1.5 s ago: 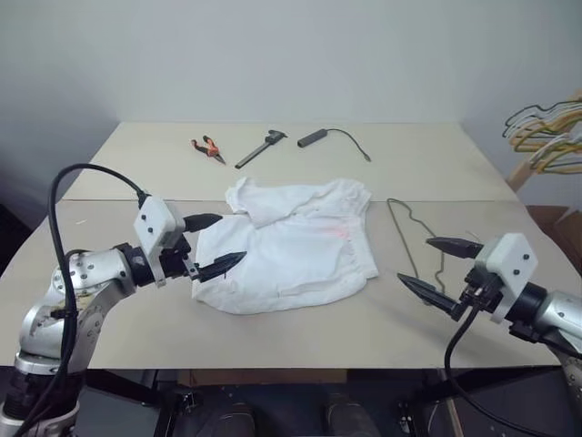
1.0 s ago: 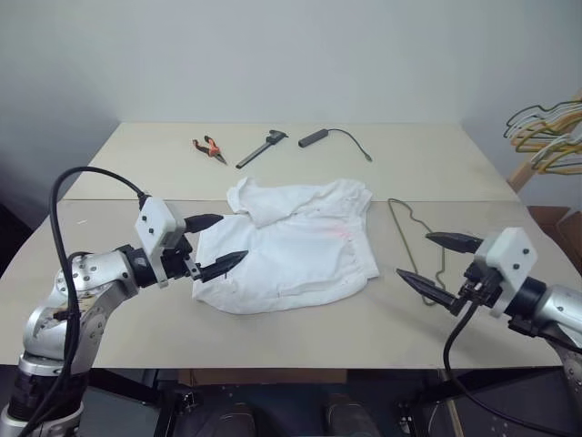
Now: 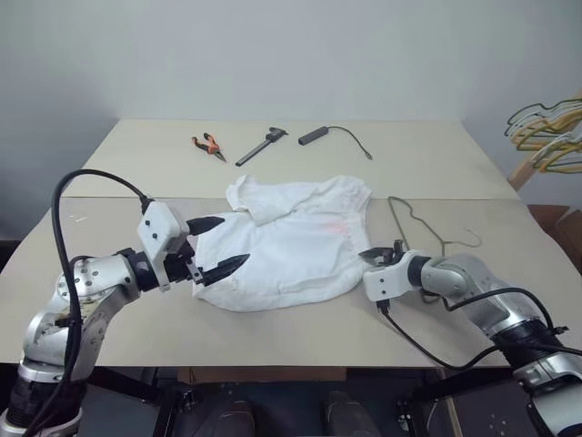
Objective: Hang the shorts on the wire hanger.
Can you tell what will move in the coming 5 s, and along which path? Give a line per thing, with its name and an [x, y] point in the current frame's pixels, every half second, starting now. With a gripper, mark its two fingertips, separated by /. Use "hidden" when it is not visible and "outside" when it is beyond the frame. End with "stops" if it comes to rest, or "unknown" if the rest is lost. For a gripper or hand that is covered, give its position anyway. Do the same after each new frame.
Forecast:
white shorts: [285, 248] [285, 246] [285, 245] [286, 234] [291, 183] [295, 133] [285, 201] [274, 250] [277, 263] stops
green wire hanger: [426, 244] [426, 244] [426, 244] [425, 244] [424, 243] [422, 241] [413, 239] [416, 242] [419, 243] [422, 242] [425, 239]
left gripper: [226, 219]/[250, 254] [219, 243]/[235, 266] [213, 267]/[221, 278] [210, 265]/[213, 269] [215, 188]/[218, 192] [220, 110]/[223, 115] [230, 222]/[232, 227] [221, 321]/[223, 327] [236, 331]/[231, 366] [238, 277]/[238, 328] [234, 211]/[244, 264]
right gripper: [358, 254]/[364, 265] [358, 261]/[362, 269] [357, 267]/[360, 273] [359, 259]/[361, 263] [370, 196]/[370, 200] [381, 133]/[378, 138] [357, 200]/[356, 206] [351, 261]/[353, 266] [374, 259]/[367, 292] [421, 243]/[404, 275] [449, 256]/[437, 276]

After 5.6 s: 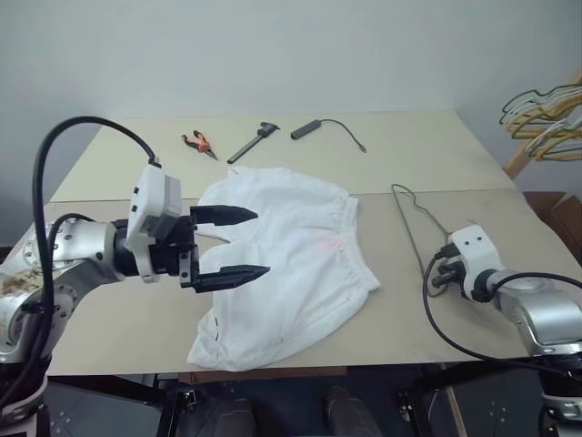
white shorts: [277, 266] [274, 267] [264, 271] [256, 273] [253, 275] [256, 273] [259, 271] [264, 269] [268, 267] [267, 268] [261, 272]
green wire hanger: [431, 237] [406, 175] [351, 174] [331, 181] [322, 184] [324, 203] [326, 218] [344, 224] [408, 239] [416, 246] [406, 264]
left gripper: [258, 215]/[271, 269] [250, 198]/[268, 240] [252, 193]/[270, 227] [274, 215]/[285, 240] [277, 234]/[279, 239] [275, 239]/[276, 244] [274, 243]/[275, 248] [269, 240]/[272, 253] [246, 224]/[256, 266] [257, 222]/[266, 266] [254, 224]/[265, 268]
right gripper: [438, 274]/[435, 280] [436, 216]/[433, 221] [412, 174]/[409, 179] [394, 178]/[391, 182] [387, 184]/[384, 192] [380, 200]/[375, 223] [374, 220]/[369, 247] [384, 253]/[382, 258] [427, 289]/[426, 292] [421, 294]/[420, 297] [423, 315]/[421, 318]

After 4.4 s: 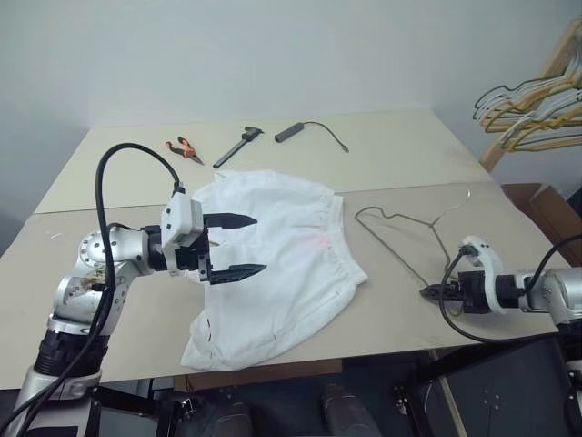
white shorts: [268, 267] [262, 271] [256, 276] [247, 277] [243, 277] [241, 277] [258, 265] [256, 265] [260, 261] [264, 257] [256, 259]
green wire hanger: [417, 242] [408, 260] [399, 278] [407, 281] [399, 288] [384, 293] [384, 264] [375, 251] [365, 237] [359, 224] [346, 223]
left gripper: [257, 221]/[266, 266] [255, 224]/[266, 268] [252, 226]/[265, 270] [252, 224]/[265, 268] [253, 224]/[265, 267] [252, 225]/[265, 269] [248, 223]/[262, 266] [249, 226]/[262, 269] [248, 223]/[262, 267] [246, 219]/[261, 263] [244, 219]/[259, 263]
right gripper: [420, 290]/[419, 293] [422, 311]/[421, 314] [424, 332]/[423, 335] [433, 334]/[431, 338] [424, 341]/[423, 345] [407, 348]/[406, 351] [394, 313]/[393, 317] [386, 296]/[385, 300] [373, 280]/[372, 283] [364, 263]/[364, 266] [353, 262]/[353, 266]

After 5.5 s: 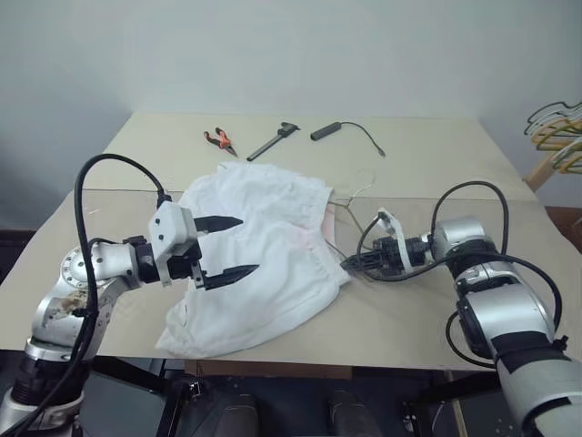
white shorts: [254, 258] [261, 249] [260, 242] [259, 234] [256, 239] [253, 243] [251, 245] [248, 245] [245, 243] stops
green wire hanger: [334, 221] [337, 203] [311, 190] [284, 177] [276, 195] [274, 198] [270, 207] [268, 188] [266, 178] [264, 175] [258, 174]
left gripper: [244, 221]/[259, 265] [244, 224]/[260, 269] [229, 183]/[242, 234] [215, 141]/[225, 200] [212, 161]/[208, 210] [215, 185]/[225, 218] [218, 219]/[221, 224] [218, 213]/[220, 217] [216, 208]/[219, 212] [215, 208]/[217, 211] [212, 207]/[215, 210]
right gripper: [340, 263]/[341, 267] [342, 241]/[343, 245] [333, 231]/[333, 235] [324, 221]/[323, 226] [320, 233]/[319, 237] [318, 237]/[317, 240] [325, 230]/[320, 241] [371, 237]/[353, 258] [318, 238]/[296, 259] [294, 248]/[290, 250] [302, 239]/[299, 241]

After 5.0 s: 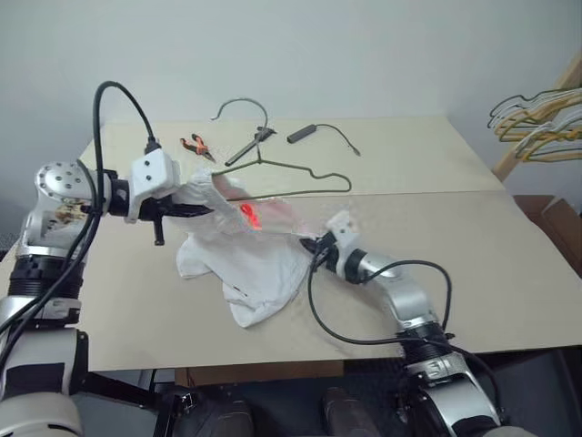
white shorts: [244, 243] [259, 254] [267, 254] [273, 252] [279, 250] [275, 251] [272, 252] stops
green wire hanger: [258, 174] [244, 201] [250, 198] [259, 204] [269, 209] [266, 215] stops
left gripper: [212, 207]/[215, 210] [194, 226]/[196, 230] [200, 225]/[202, 228] [208, 226]/[211, 229] [216, 227]/[219, 230] [213, 231]/[215, 235] [209, 233]/[212, 237] [207, 233]/[209, 237] [205, 233]/[207, 237] stops
right gripper: [302, 239]/[299, 241] [339, 229]/[336, 231] [345, 227]/[340, 234] [343, 225]/[331, 238] [341, 223]/[323, 242] [311, 206]/[292, 235] [262, 193]/[244, 230] [274, 213]/[261, 241] [281, 209]/[269, 234] [262, 209]/[257, 218] [257, 206]/[255, 210]

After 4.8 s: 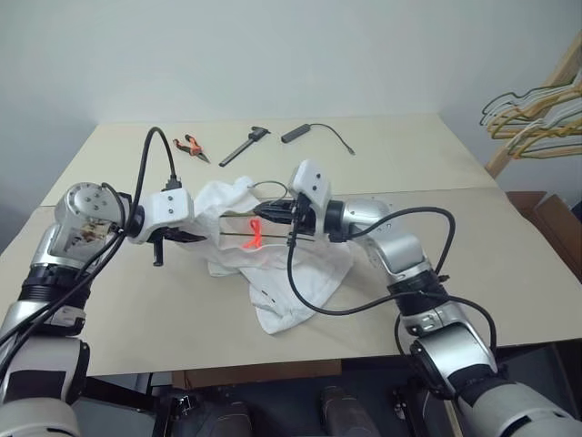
white shorts: [270, 253] [272, 252] [274, 250] [275, 249] [279, 248] [283, 247] [294, 245] [304, 245] [313, 244] [321, 245] [326, 247]
green wire hanger: [262, 220] [269, 217] [276, 214] [283, 212] [291, 213] [298, 215] [310, 216] [316, 216] [318, 204] [320, 192] [320, 191]
left gripper: [205, 235]/[207, 239] [197, 225]/[203, 238] [190, 216]/[198, 238] [187, 212]/[194, 232] [186, 213]/[191, 225] [186, 213]/[188, 218] [181, 209]/[182, 212] [199, 213]/[200, 217] [228, 195]/[234, 224] [258, 178]/[265, 219] [268, 186]/[271, 220]
right gripper: [255, 208]/[253, 211] [260, 204]/[258, 208] [266, 201]/[264, 205] [273, 199]/[271, 202] [282, 200]/[281, 204] [292, 202]/[291, 205] [304, 203]/[303, 207] [310, 205]/[309, 209] [311, 192]/[309, 196] [308, 178]/[306, 182] [306, 175]/[305, 179]

